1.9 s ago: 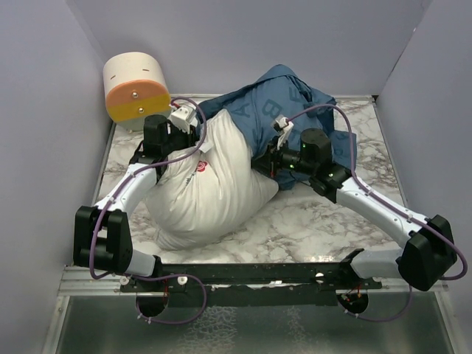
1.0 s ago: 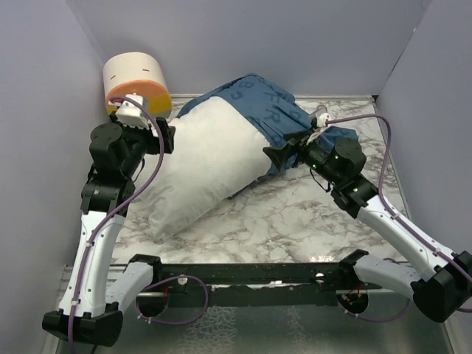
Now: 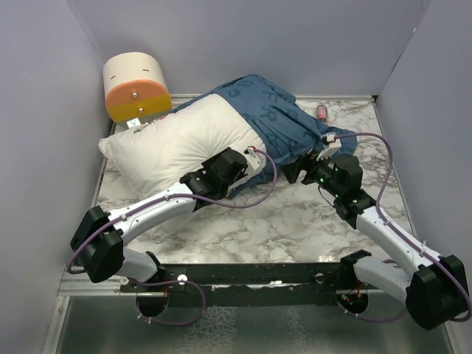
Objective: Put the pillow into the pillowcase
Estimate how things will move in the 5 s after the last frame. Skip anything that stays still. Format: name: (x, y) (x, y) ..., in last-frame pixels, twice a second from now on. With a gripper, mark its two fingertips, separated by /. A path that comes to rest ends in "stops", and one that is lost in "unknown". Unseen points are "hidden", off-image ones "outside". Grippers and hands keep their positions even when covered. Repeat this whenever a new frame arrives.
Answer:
white pillow: (199, 137) (199, 138) (199, 138) (199, 139) (202, 139) (213, 146) (230, 162) (232, 158) (233, 158) (234, 160) (235, 163)
blue printed pillowcase: (273, 125) (276, 125) (279, 125) (281, 127) (281, 131) (287, 130) (308, 117) (303, 114) (301, 115) (301, 122) (300, 134)
robot's left gripper: (214, 160)/(222, 171) (217, 162)/(217, 163) (220, 165)/(220, 165) (220, 165)/(221, 166) (220, 155)/(220, 155) (230, 148)/(231, 149) (239, 138)/(240, 138) (241, 138)/(242, 139) (242, 140)/(243, 141) (240, 126)/(240, 126) (239, 134)/(240, 135)
robot's right gripper: (280, 165)/(297, 162) (268, 150)/(276, 147) (263, 156)/(268, 154) (264, 154)/(264, 154) (239, 152)/(239, 152) (262, 135)/(263, 135) (238, 128)/(238, 128) (261, 159)/(275, 147) (280, 153)/(300, 150) (257, 123)/(257, 123) (233, 151)/(234, 151)

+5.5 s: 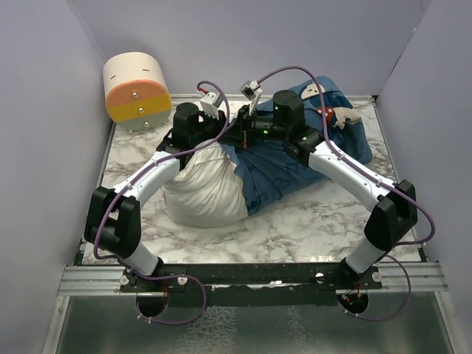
white pillow: (236, 167) (237, 164) (237, 162) (238, 161) (238, 156) stops
blue printed pillowcase: (299, 146) (304, 146) (307, 146) (307, 145) (301, 136) (295, 127) (288, 122) stops
robot's left gripper: (240, 130)/(240, 130) (198, 111)/(219, 118) (184, 135)/(206, 151) (200, 148)/(211, 158) (215, 137)/(215, 138) (218, 142)/(218, 143) (213, 142)/(214, 143) stops
robot's right gripper: (216, 140)/(216, 140) (247, 136)/(247, 136) (248, 134)/(248, 134) (249, 135)/(249, 135) (226, 105)/(226, 104) (222, 125)/(225, 123) (236, 144)/(248, 125) (252, 170)/(267, 153) (251, 177)/(264, 161) (254, 182)/(266, 164) (255, 184)/(268, 167)

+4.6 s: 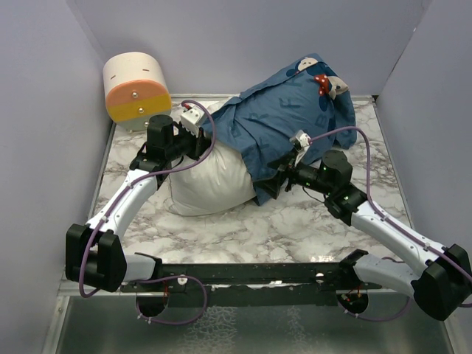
white pillow: (239, 153) (239, 153) (239, 153) (239, 153) (239, 153) (239, 153) (239, 153) (239, 153) (239, 153) (239, 153) (226, 161)
blue printed pillowcase: (286, 121) (286, 121) (286, 121) (286, 121) (286, 121) (286, 121) (286, 121) (286, 121) (286, 119) (286, 118) (277, 130)
robot's right gripper: (254, 182)/(266, 164) (255, 184)/(268, 167) (256, 183)/(271, 165) (257, 183)/(272, 165) (257, 183)/(272, 166) (257, 183)/(272, 166) (258, 183)/(273, 166) (258, 182)/(274, 164) (235, 178)/(253, 163) (260, 159)/(261, 159) (203, 135)/(204, 135)

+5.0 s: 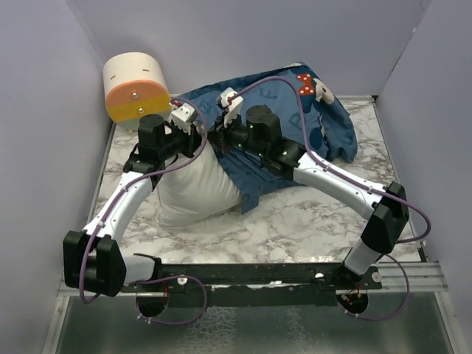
white pillow: (226, 161) (230, 170) (232, 168) (230, 162) (231, 160) (235, 158) (240, 156) (244, 156) (248, 151) (245, 150) (238, 146)
blue printed pillowcase: (277, 130) (296, 147) (283, 143) (284, 139) (286, 135) (287, 132) (289, 130) (290, 129) (292, 125) (294, 125) (292, 130)
robot's left gripper: (208, 138)/(209, 139) (205, 139)/(215, 143) (169, 148)/(196, 156) (181, 195)/(202, 195) (196, 185)/(204, 185) (203, 184)/(203, 184) (216, 176)/(217, 176) (228, 169)/(228, 169) (220, 161)/(221, 161) (189, 146)/(208, 151) (220, 178)/(237, 196)
robot's right gripper: (203, 135)/(203, 134) (226, 131)/(234, 127) (256, 164)/(272, 143) (254, 204)/(269, 190) (239, 192)/(255, 182) (253, 183)/(254, 182) (223, 166)/(223, 165) (227, 146)/(229, 145) (248, 183)/(265, 161) (274, 198)/(295, 192) (275, 184)/(295, 183)

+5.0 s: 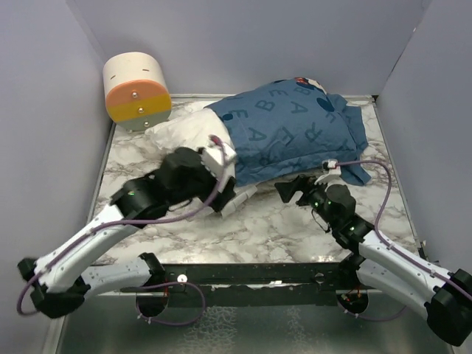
white pillow: (237, 146) (245, 143) (252, 140) (255, 138) (252, 138) (248, 137) (248, 145) (250, 159) (252, 173) (249, 177) (246, 178)
blue printed pillowcase: (292, 130) (298, 125) (303, 120) (306, 115) (305, 113) (303, 110) (302, 113) (301, 120) (300, 127) (301, 132) (304, 137)
robot's left gripper: (219, 176)/(236, 194) (210, 184)/(222, 207) (215, 172)/(216, 173) (240, 143)/(240, 144) (222, 139)/(223, 140) (222, 138)/(222, 138) (222, 139)/(223, 139) (219, 137)/(220, 138) (211, 159)/(212, 159) (167, 137)/(190, 142) (198, 160)/(217, 169)
robot's right gripper: (275, 184)/(294, 183) (280, 180)/(298, 180) (284, 180)/(302, 180) (300, 164)/(319, 165) (302, 157)/(317, 159) (295, 139)/(308, 142) (300, 139)/(300, 139) (275, 112)/(276, 112) (268, 132)/(269, 132) stops

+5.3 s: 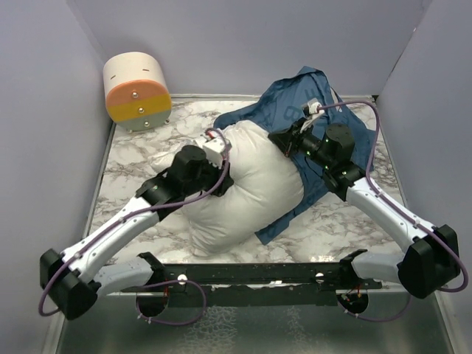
white pillow: (243, 179) (240, 171) (242, 159) (242, 160) (243, 160) (230, 160) (224, 159) (230, 157) (232, 148) (242, 137) (249, 131)
blue printed pillowcase: (305, 140) (296, 130) (294, 122) (294, 122) (294, 122) (299, 142) (306, 156) (314, 151) (316, 147) (319, 143) (322, 142)
robot's left gripper: (226, 177)/(233, 181) (233, 159)/(234, 159) (225, 143)/(226, 143) (224, 144)/(226, 145) (226, 145)/(227, 146) (224, 146)/(224, 147) (218, 140)/(225, 143) (224, 147)/(240, 165) (248, 163)/(254, 187) (262, 154)/(262, 155) (279, 163)/(279, 163)
robot's right gripper: (267, 135)/(268, 135) (246, 132)/(246, 132) (268, 160)/(285, 143) (290, 148)/(311, 146) (302, 145)/(317, 145) (262, 148)/(262, 148) (259, 161)/(259, 161) (278, 146)/(279, 146) (284, 150)/(285, 150) (276, 145)/(276, 145) (272, 137)/(272, 137)

